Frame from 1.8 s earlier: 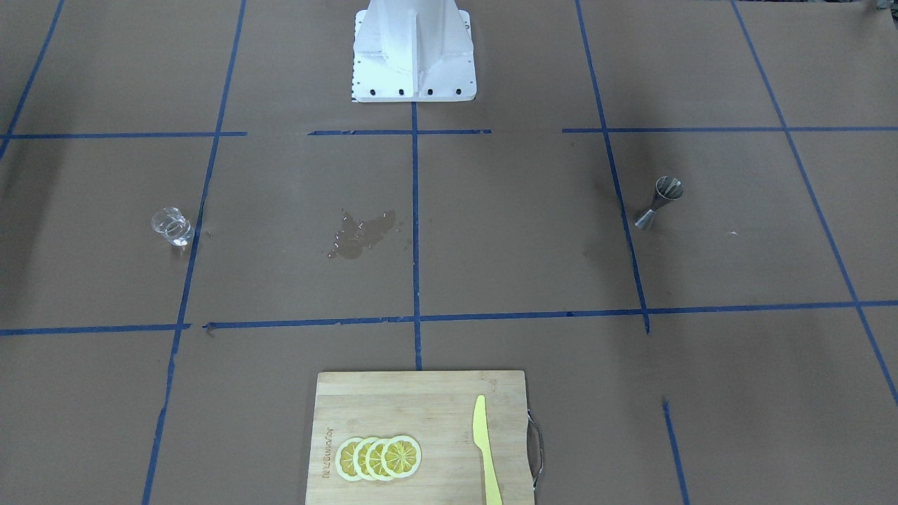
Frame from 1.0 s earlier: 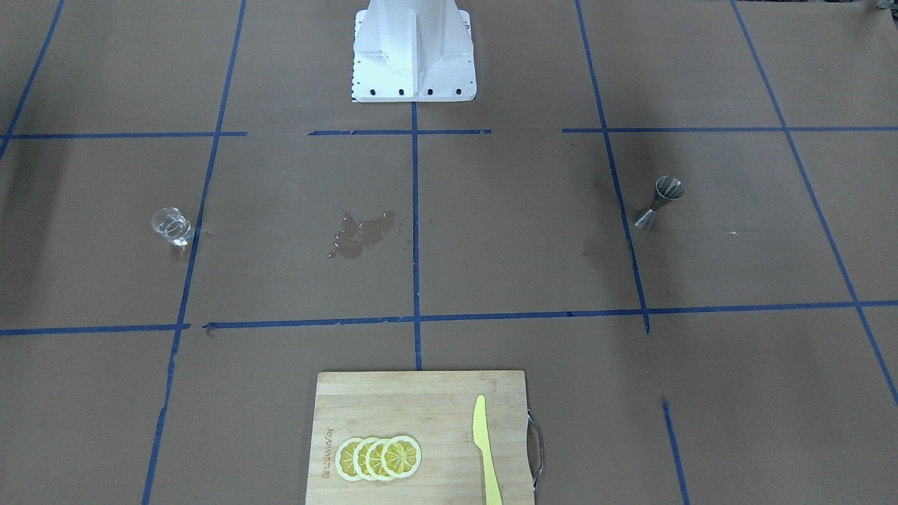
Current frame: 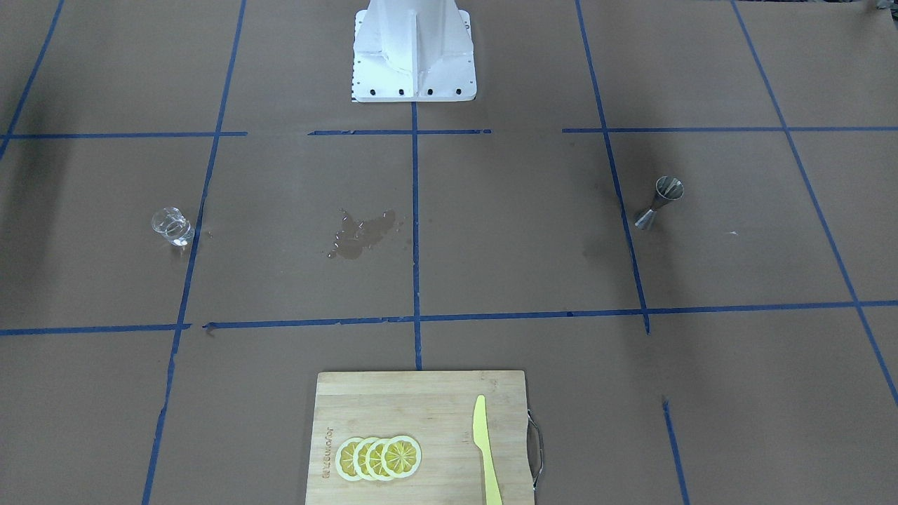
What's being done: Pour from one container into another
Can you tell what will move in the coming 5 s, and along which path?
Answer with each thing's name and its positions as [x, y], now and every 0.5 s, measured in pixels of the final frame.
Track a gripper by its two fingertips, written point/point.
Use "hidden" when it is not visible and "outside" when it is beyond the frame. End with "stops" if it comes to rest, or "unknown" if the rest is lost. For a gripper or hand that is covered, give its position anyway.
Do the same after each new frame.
robot's left gripper: outside outside/[885, 189] [801, 210]/[744, 189] [730, 204]/[677, 193] [735, 194]/[683, 194] [727, 190]/[676, 194] [721, 185]/[671, 190] [705, 188]/[655, 193] [693, 194]/[645, 199] [685, 202]/[639, 206] [682, 208]/[641, 211]

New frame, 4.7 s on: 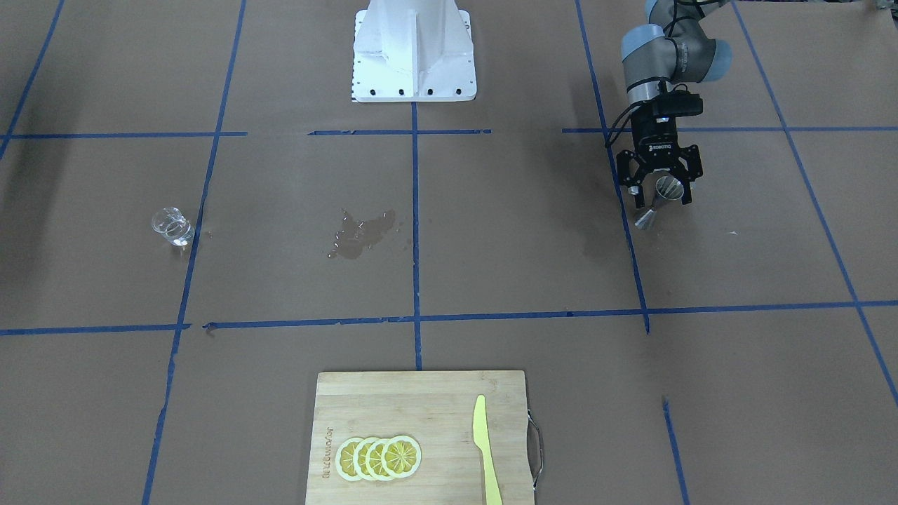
steel double jigger: [659, 202] [659, 202] [659, 202] [659, 201] [659, 199] [657, 196] [593, 180] [528, 163] [464, 147] [432, 148] [400, 148]
robot's left gripper: [686, 204]/[642, 208] [679, 210]/[638, 213] [674, 213]/[639, 215] [669, 216]/[647, 218] [665, 217]/[651, 218] [660, 214]/[650, 215] [651, 194]/[639, 193] [560, 166]/[549, 160] [466, 168]/[458, 159] [390, 179]/[386, 168] [378, 179]/[376, 167]

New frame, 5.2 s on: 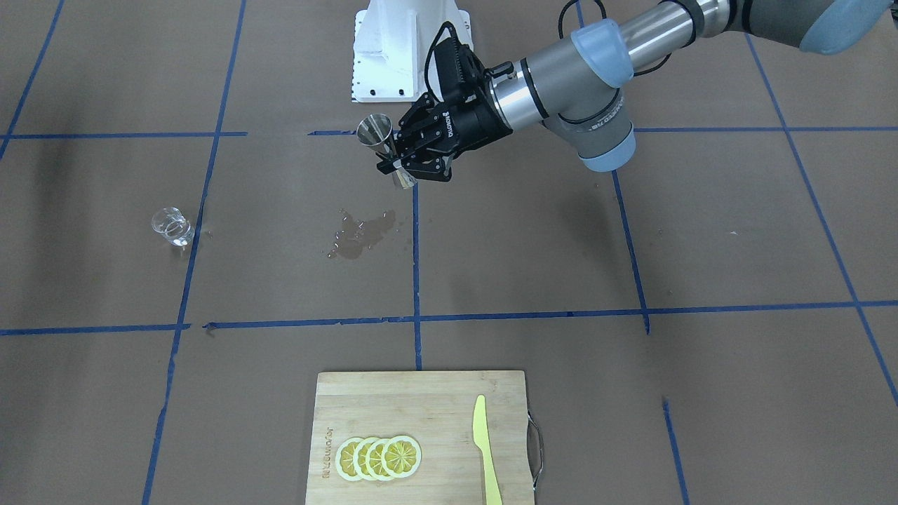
steel double jigger: [384, 149] [391, 153] [398, 158] [403, 161] [406, 163] stops
robot's left gripper: [380, 170]/[379, 159] [394, 171]/[393, 160] [396, 180]/[394, 169] [399, 183]/[397, 172] [402, 185]/[399, 174] stops
robot's right gripper: outside [55, 172]/outside [124, 170]/[72, 173] [166, 183]/[116, 182] [183, 194]/[130, 195] [194, 210]/[142, 210] [211, 225]/[161, 224] [209, 230]/[159, 228] [200, 235]/[149, 233] [194, 240]/[150, 237] [186, 245]/[158, 243]

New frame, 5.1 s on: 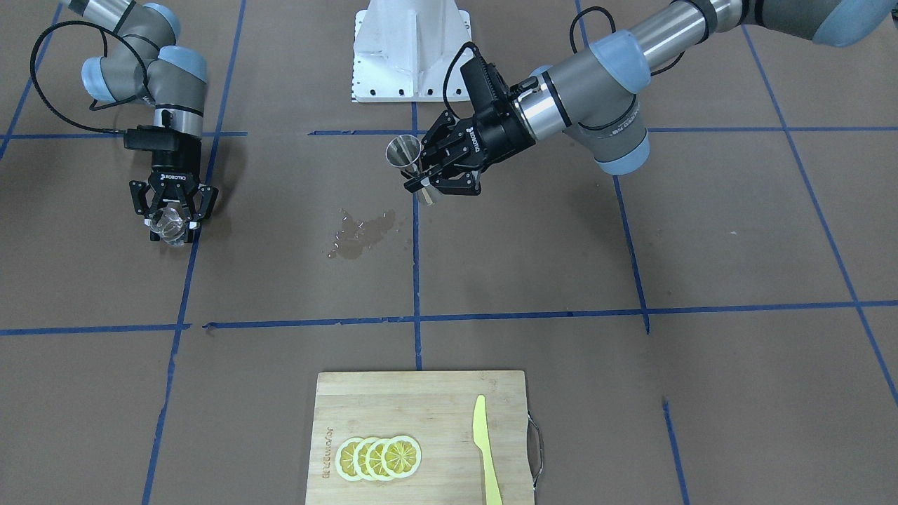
small clear glass cup: [171, 226] [170, 226] [163, 222] [195, 216] [238, 210] [279, 180] [303, 163] [322, 151] [333, 152] [343, 157] [353, 154]
robot's right gripper: [185, 245]/[158, 243] [184, 244]/[156, 242] [178, 241]/[150, 241] [196, 242]/[167, 242] [254, 231]/[223, 233] [302, 203]/[270, 209] [332, 159]/[296, 166] [344, 167]/[309, 172] [351, 180]/[316, 183] [359, 182]/[325, 186] [367, 175]/[334, 177]

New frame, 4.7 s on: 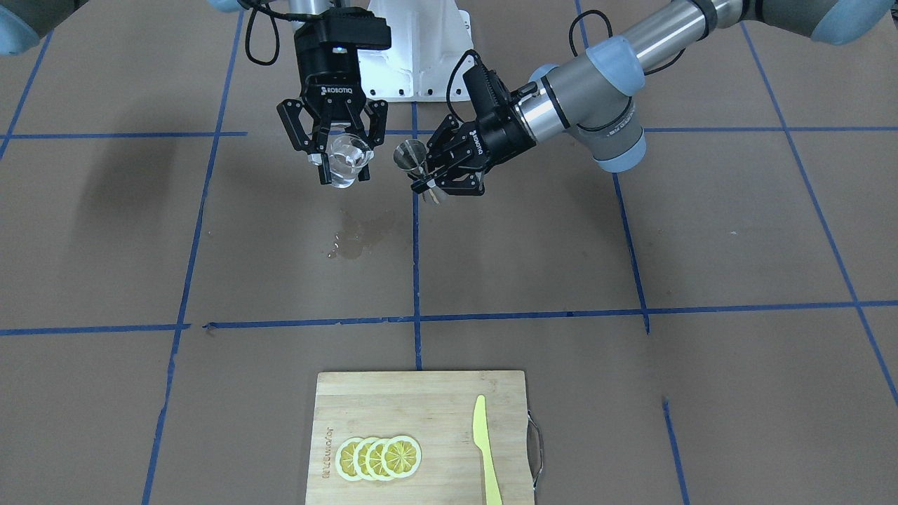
small clear glass cup: [347, 159] [357, 152] [368, 145] [374, 142] [377, 142] stops
robot's right gripper: [361, 180]/[327, 183] [370, 172]/[336, 175] [382, 164]/[350, 165] [384, 163]/[354, 163] [382, 163]/[353, 162] [385, 167]/[358, 163] stops

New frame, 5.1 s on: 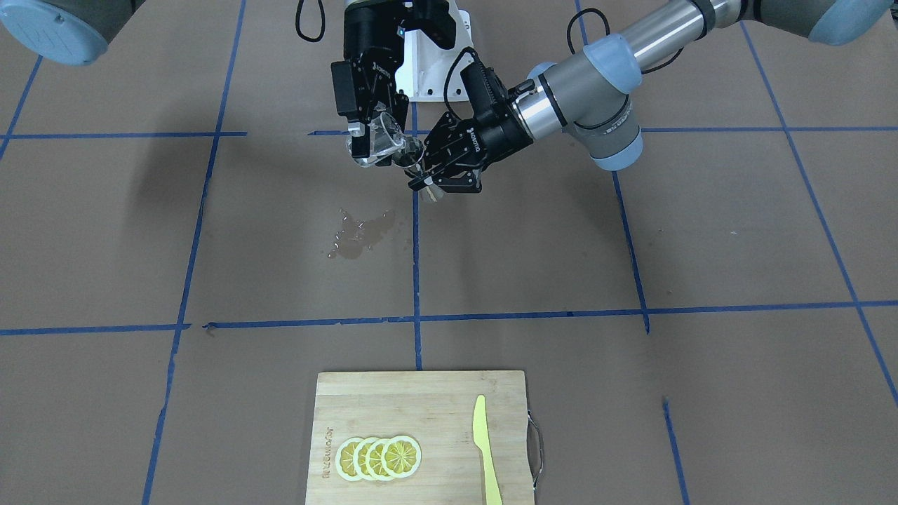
small clear glass cup: [382, 139] [382, 140] [382, 140] [382, 140] [382, 139] [383, 138] [381, 135] [373, 125] [365, 115] [310, 143] [260, 170]
robot's right gripper: [381, 164]/[361, 157] [380, 166]/[361, 158] [379, 165]/[361, 157] [379, 165]/[362, 156] [377, 165]/[362, 156] [377, 165]/[363, 156] [384, 160]/[367, 151] [410, 148]/[381, 147] [383, 139]/[347, 142] [330, 170]/[293, 172] [265, 202]/[230, 204]

